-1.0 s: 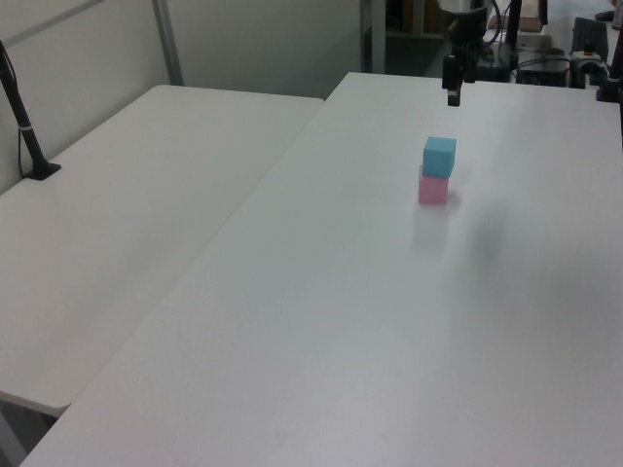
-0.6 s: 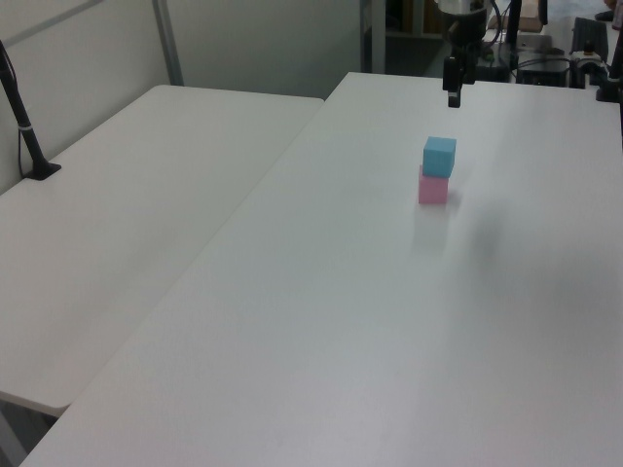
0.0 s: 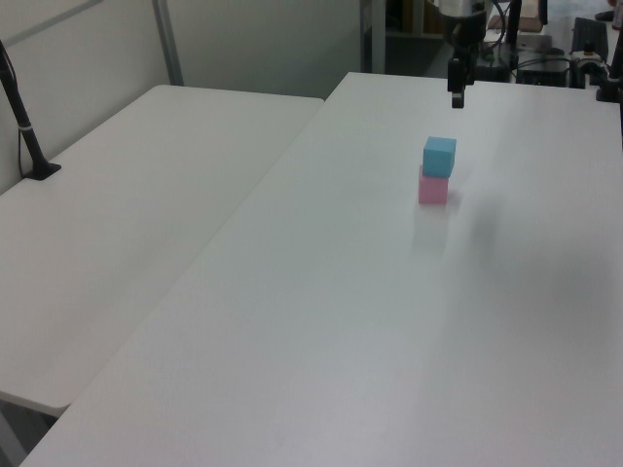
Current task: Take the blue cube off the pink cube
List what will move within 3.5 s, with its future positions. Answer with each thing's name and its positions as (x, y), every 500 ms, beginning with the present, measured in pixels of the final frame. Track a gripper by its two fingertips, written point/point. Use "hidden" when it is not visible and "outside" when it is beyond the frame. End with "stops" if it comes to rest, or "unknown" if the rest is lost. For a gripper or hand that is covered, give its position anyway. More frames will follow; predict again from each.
blue cube: (439, 157) (439, 157) (439, 159) (439, 141) (440, 129) (444, 136) (445, 141) (445, 143)
gripper: (467, 86)/(458, 107) (446, 129)/(439, 150) (441, 148)/(435, 167) (440, 137)/(435, 150) (442, 121)/(437, 134) (445, 130)/(439, 143) (445, 135)/(441, 148) (448, 132)/(441, 152)

